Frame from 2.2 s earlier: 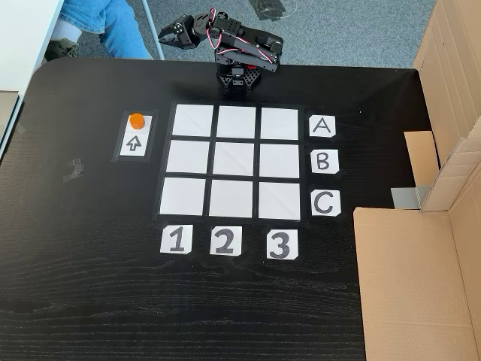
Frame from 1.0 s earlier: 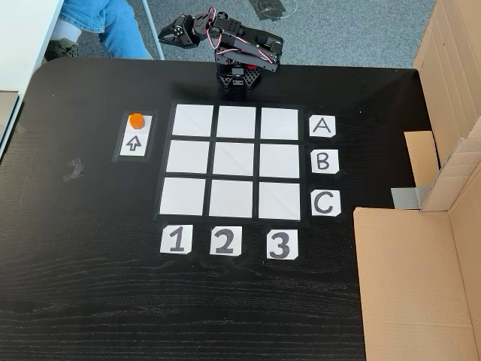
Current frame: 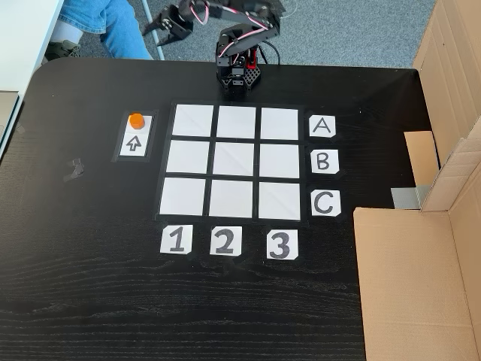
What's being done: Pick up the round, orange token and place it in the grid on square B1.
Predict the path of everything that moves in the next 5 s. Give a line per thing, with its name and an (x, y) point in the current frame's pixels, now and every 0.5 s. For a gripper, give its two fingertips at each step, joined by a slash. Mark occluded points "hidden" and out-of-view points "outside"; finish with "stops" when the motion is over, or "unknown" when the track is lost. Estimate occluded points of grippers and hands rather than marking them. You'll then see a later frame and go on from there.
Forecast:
gripper: (157, 47)/(158, 39) (148, 44)/(147, 15) (136, 62)/(127, 30) (144, 81)/(129, 51) (145, 97)/(127, 68) (147, 103)/(125, 76) (147, 112)/(123, 87) (147, 116)/(122, 91) (145, 115)/(122, 90) (141, 122)/(136, 117) (133, 115)/(128, 109)

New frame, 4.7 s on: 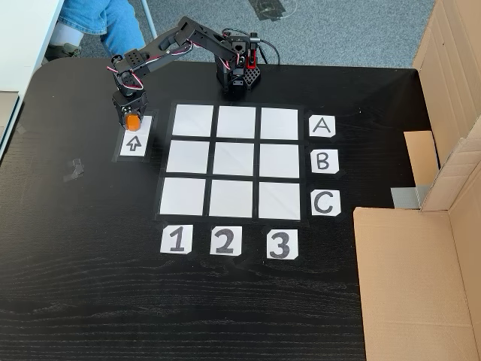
orange token: (133, 123) (150, 127) (167, 131) (183, 135) (183, 142) (184, 148) stops
gripper: (141, 122)/(136, 117) (135, 109)/(129, 104) (165, 115)/(157, 111) (190, 134)/(182, 131) (190, 141)/(183, 137) (191, 146)/(185, 142) (192, 143)/(166, 126) (182, 121)/(153, 97) (136, 53)/(135, 41) (158, 52)/(158, 52) (158, 53)/(158, 53)

